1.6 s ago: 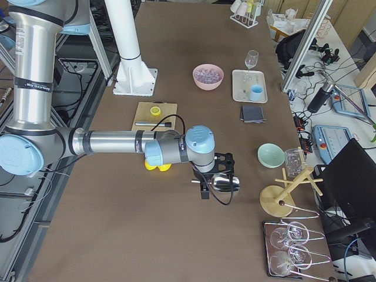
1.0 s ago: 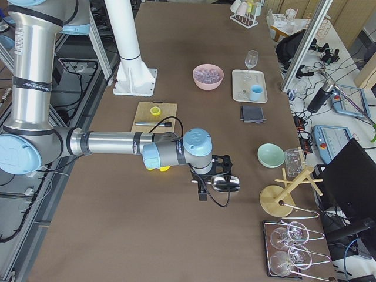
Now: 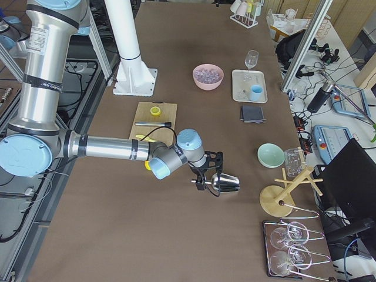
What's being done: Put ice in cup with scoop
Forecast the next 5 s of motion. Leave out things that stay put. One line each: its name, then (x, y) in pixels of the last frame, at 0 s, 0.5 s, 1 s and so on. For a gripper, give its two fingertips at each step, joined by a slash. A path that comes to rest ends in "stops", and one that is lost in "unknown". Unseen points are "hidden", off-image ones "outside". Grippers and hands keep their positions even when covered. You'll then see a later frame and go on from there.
metal scoop: (220, 183) (220, 183) (221, 178) (221, 170) (221, 163) (221, 140) (220, 114) (219, 88) (210, 83) (207, 80) (206, 78)
robot's left gripper: (222, 2)/(217, 7) (224, 11)/(216, 14) (226, 23)/(216, 25) (226, 32)/(216, 33) (223, 42)/(212, 42) (215, 51)/(203, 49) (211, 57)/(199, 55) (209, 64)/(197, 64) (206, 70)/(194, 70) (210, 70)/(198, 71) (211, 70)/(199, 72)
robot's right gripper: (206, 171)/(205, 188) (203, 172)/(202, 188) (201, 176)/(199, 189) (199, 180)/(199, 184) (200, 162)/(200, 166) (204, 129)/(206, 132) (204, 103)/(206, 106) (203, 90)/(206, 92) (196, 86)/(199, 87) (196, 82)/(199, 83) (199, 78)/(203, 79)

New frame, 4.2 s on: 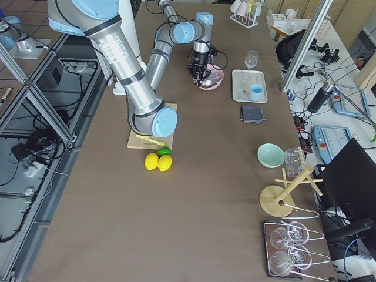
metal scoop: (207, 82) (206, 79) (206, 77) (206, 74) (206, 77) (206, 78) (208, 77) (210, 75) (219, 78) (231, 84) (240, 88)
robot's left gripper: (208, 70)/(196, 71) (211, 70)/(199, 72) (211, 70)/(199, 72) (212, 71)/(200, 73) (212, 72)/(200, 73) (212, 72)/(200, 73) (212, 72)/(200, 74) (212, 72)/(201, 74) (212, 72)/(200, 74) (212, 71)/(201, 73) (215, 67)/(203, 69)
robot's right gripper: (196, 85)/(199, 87) (197, 81)/(200, 81) (200, 76)/(204, 76) (200, 79)/(203, 80) (199, 84)/(203, 84) (200, 83)/(203, 83) (201, 86)/(204, 86) (202, 85)/(204, 86) (202, 79)/(204, 79) (213, 85)/(215, 87) (231, 95)/(233, 97)

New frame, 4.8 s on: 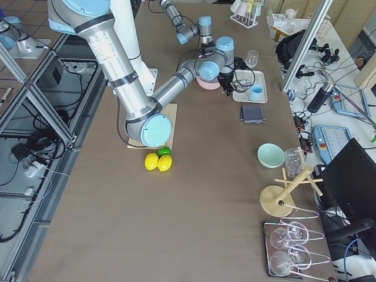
metal scoop: (239, 88) (243, 89) (246, 89) (248, 89) (250, 88) (239, 120) (225, 160) (222, 184) (217, 196) (213, 200) (213, 200)
robot's left gripper: (214, 68)/(202, 70) (218, 60)/(207, 62) (222, 45)/(210, 47) (232, 21)/(223, 26) (229, 1)/(224, 8) outside/(220, 5) outside/(217, 4) stops
robot's right gripper: (225, 93)/(228, 95) (237, 94)/(239, 96) (236, 91)/(239, 93) (239, 86)/(242, 88) (234, 93)/(237, 95) (221, 116)/(222, 119) (204, 155)/(204, 159) (197, 186)/(197, 190) (197, 190)/(196, 202) (199, 184)/(198, 204) (201, 180)/(201, 202)

